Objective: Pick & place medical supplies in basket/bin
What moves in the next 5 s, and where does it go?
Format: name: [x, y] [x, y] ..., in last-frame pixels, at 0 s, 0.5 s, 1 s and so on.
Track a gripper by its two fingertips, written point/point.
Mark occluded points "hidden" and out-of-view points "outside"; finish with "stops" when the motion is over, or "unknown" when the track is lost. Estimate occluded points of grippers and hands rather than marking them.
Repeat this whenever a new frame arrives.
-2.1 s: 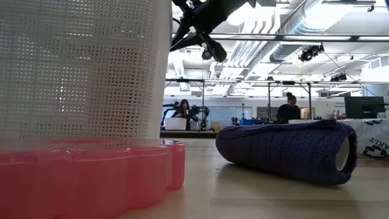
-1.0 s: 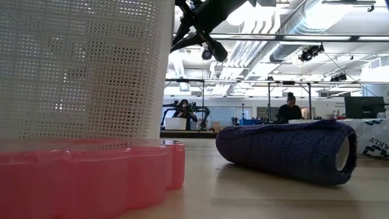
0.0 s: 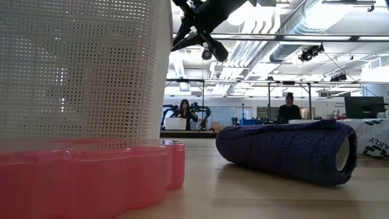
robot's left gripper: [88, 118]/[87, 119] [77, 122]/[74, 121] [67, 115]/[67, 115] [53, 107]/[51, 106] [55, 109]/[48, 103] [65, 89]/[58, 82] [61, 74]/[55, 68] [85, 43]/[84, 38] [98, 41]/[101, 41] [91, 48]/[98, 47] [87, 59]/[94, 56]
robot's right gripper: [173, 60]/[173, 60] [173, 60]/[173, 60] [173, 61]/[173, 61] [174, 61]/[174, 61] [170, 57]/[171, 58] [162, 48]/[166, 53] [166, 19]/[171, 30] [171, 15]/[176, 25] [173, 12]/[177, 24] [174, 6]/[177, 19] [175, 7]/[178, 20]

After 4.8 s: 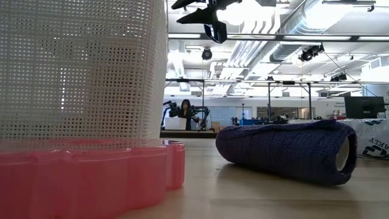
robot's left gripper: [89, 54]/[97, 52] [82, 65]/[83, 63] [85, 66]/[84, 66] [91, 67]/[90, 67] [91, 67]/[90, 67] [92, 68]/[92, 67] [92, 67]/[91, 67] [93, 68]/[90, 67] [94, 62]/[88, 62] [103, 36]/[102, 31] [122, 10]/[126, 1]
robot's right gripper: [174, 7]/[178, 19] [176, 11]/[180, 23] [176, 12]/[180, 24] [176, 12]/[180, 24] [176, 12]/[180, 24] [176, 12]/[180, 24] [177, 13]/[180, 25] [177, 13]/[180, 25] [177, 13]/[180, 25] [177, 12]/[181, 24] [187, 6]/[191, 17]

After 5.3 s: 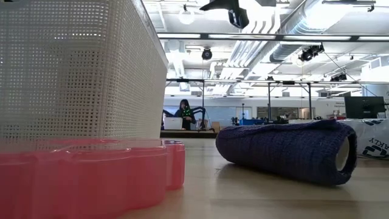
robot's right gripper: outside/[199, 7] outside [222, 1]/[228, 15] [205, 28]/[227, 62] [249, 83]/[271, 108] [256, 135]/[277, 146] [267, 144]/[279, 151] [201, 6]/[212, 22] outside outside outside

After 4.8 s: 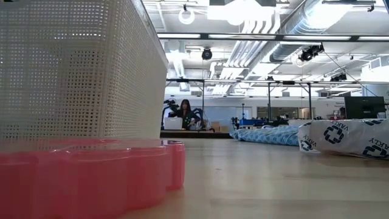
robot's left gripper: outside outside outside outside outside outside [114, 35]/[123, 29] [110, 92]/[121, 87] [108, 98]/[123, 92] [109, 96]/[134, 82] [79, 100]/[92, 98]

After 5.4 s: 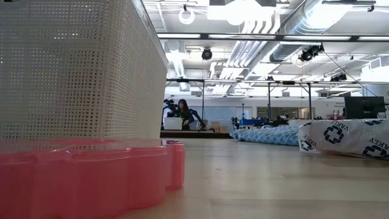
robot's left gripper: [80, 102]/[82, 101] [83, 117]/[85, 116] [84, 117]/[85, 117] [69, 103]/[70, 102] [72, 76]/[74, 73] [93, 31]/[95, 26] [106, 7]/[108, 2] [107, 6]/[109, 1] outside outside outside

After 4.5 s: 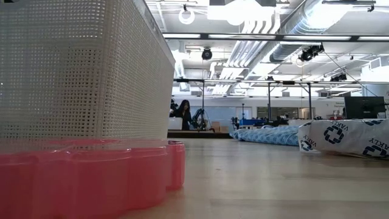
robot's left gripper: outside outside outside outside outside outside outside outside outside outside [129, 13]/[129, 7]
robot's right gripper: outside outside outside outside outside outside outside outside outside outside outside/[206, 4]

